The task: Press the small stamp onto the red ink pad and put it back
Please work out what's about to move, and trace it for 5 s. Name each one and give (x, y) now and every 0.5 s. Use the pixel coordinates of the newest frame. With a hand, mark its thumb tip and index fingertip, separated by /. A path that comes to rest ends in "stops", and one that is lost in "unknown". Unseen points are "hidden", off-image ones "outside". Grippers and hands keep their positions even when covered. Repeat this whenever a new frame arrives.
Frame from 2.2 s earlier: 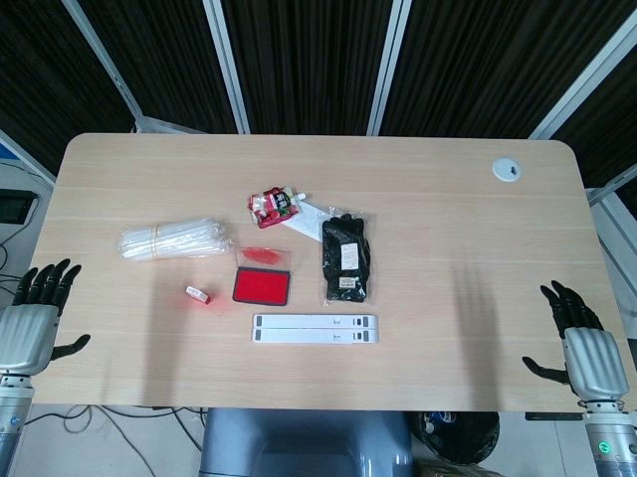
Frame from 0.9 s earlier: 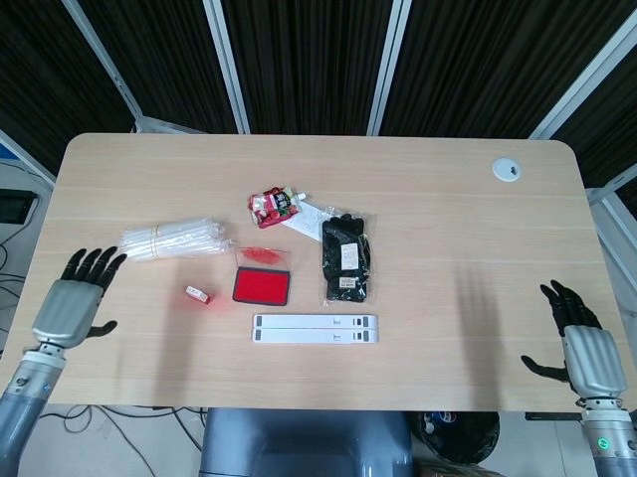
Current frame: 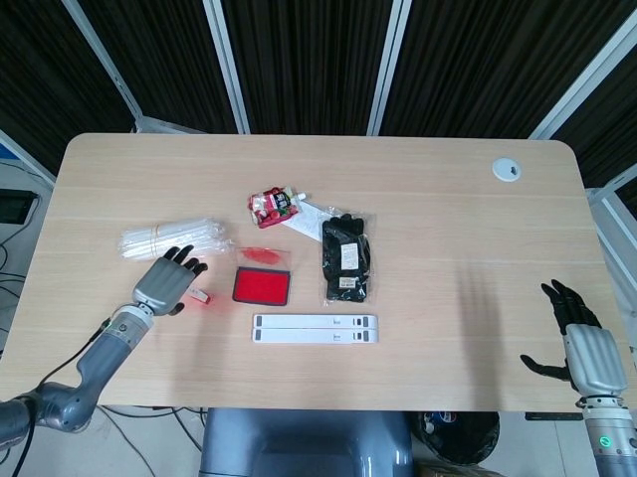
small red and white stamp: (198, 295) (198, 295) (198, 295) (197, 297) (197, 296) (204, 289) (217, 284) (237, 280) (246, 281) (250, 283) (251, 284)
left robot hand: (183, 305)/(206, 267) (192, 308)/(209, 279) (194, 304)/(205, 288) (194, 301)/(202, 290) (195, 298)/(201, 289) (200, 293)/(205, 283) (213, 288)/(219, 278) (233, 284)/(239, 274) (242, 285)/(249, 275) (246, 287)/(253, 277) (247, 287)/(254, 278)

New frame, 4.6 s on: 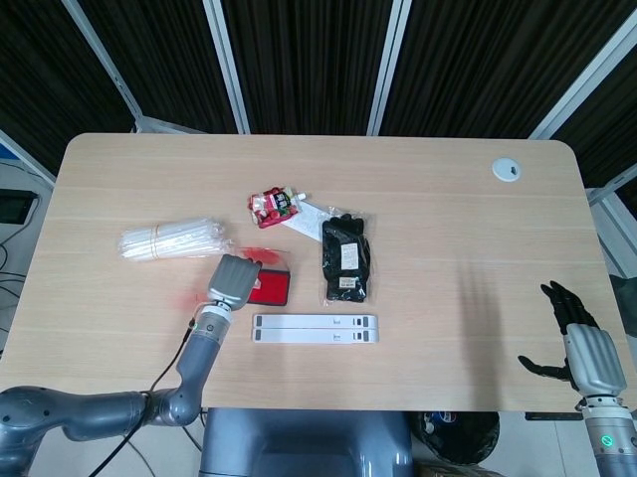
small red and white stamp: (250, 283) (251, 284) (251, 284) (252, 284) (252, 285) (252, 285) (250, 283) (234, 280) (202, 291) (195, 299) (195, 301)
left robot hand: (246, 287)/(254, 277) (247, 287)/(254, 278) (247, 287)/(255, 278) (248, 287)/(256, 278) (248, 288)/(256, 279) (248, 288)/(255, 279) (246, 286)/(253, 277) (230, 283)/(237, 273) (199, 295)/(205, 284) (192, 302)/(199, 291) (192, 304)/(199, 293)

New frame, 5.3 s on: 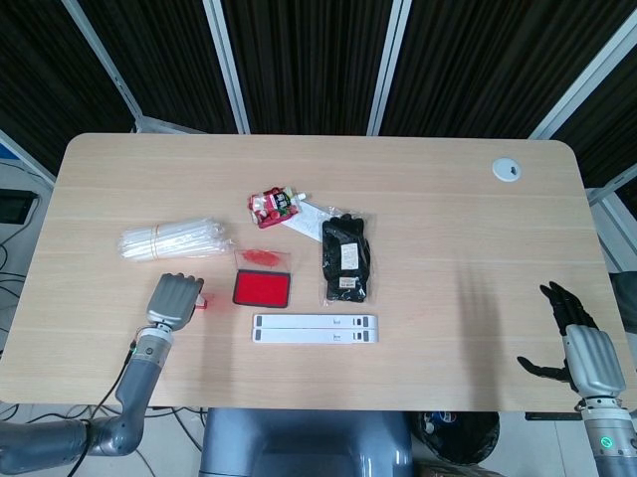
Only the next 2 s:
left robot hand: (192, 304)/(198, 293) (191, 310)/(200, 289) (183, 311)/(194, 271) (142, 316)/(148, 260) (95, 332)/(89, 265)

